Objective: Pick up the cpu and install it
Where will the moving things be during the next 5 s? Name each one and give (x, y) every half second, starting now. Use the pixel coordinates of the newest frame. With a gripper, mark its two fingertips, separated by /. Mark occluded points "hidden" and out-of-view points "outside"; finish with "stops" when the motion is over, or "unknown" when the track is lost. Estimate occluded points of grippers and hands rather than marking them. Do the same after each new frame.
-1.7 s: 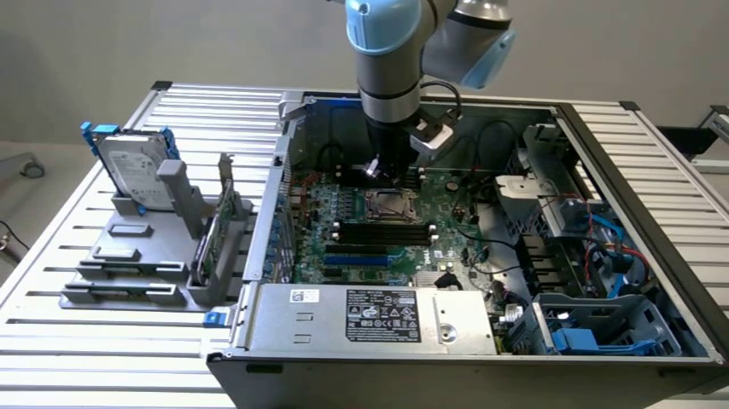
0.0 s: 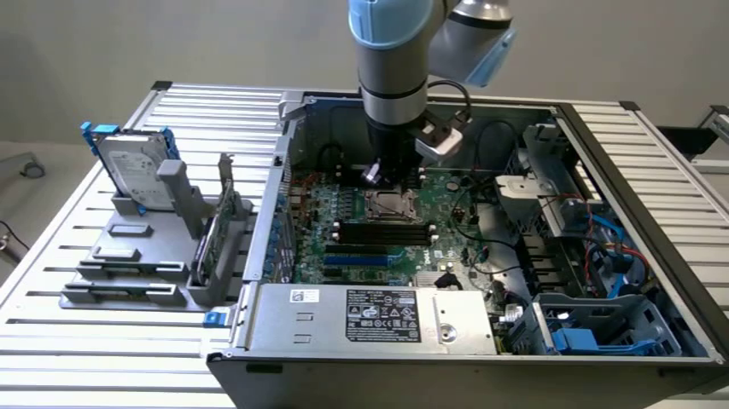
gripper: (400, 190)/(400, 190) (400, 191)/(401, 191) (400, 191)/(400, 191) (399, 192)/(400, 192) (396, 194)/(396, 194) (393, 196)/(393, 196) (389, 199)/(389, 199) (382, 201)/(382, 201) (375, 202)/(376, 202) (372, 204)/(372, 204) (369, 205)/(369, 205)

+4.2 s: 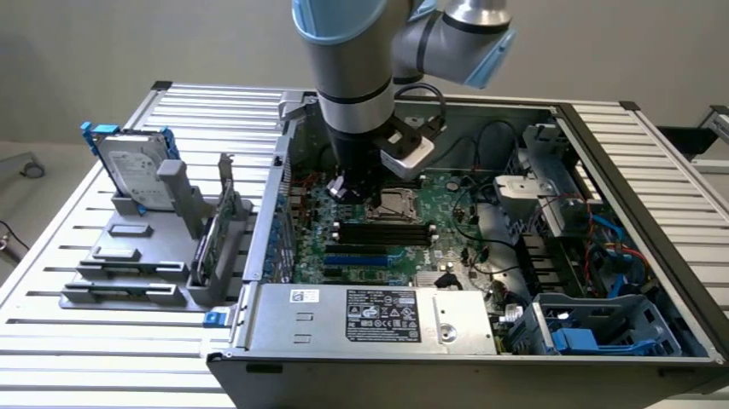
gripper: (374, 203)/(374, 203) (371, 205)/(371, 205) (368, 205)/(369, 204) (368, 204)/(368, 203) (368, 205)/(368, 205) (367, 207)/(367, 207) (366, 209)/(366, 209) stops

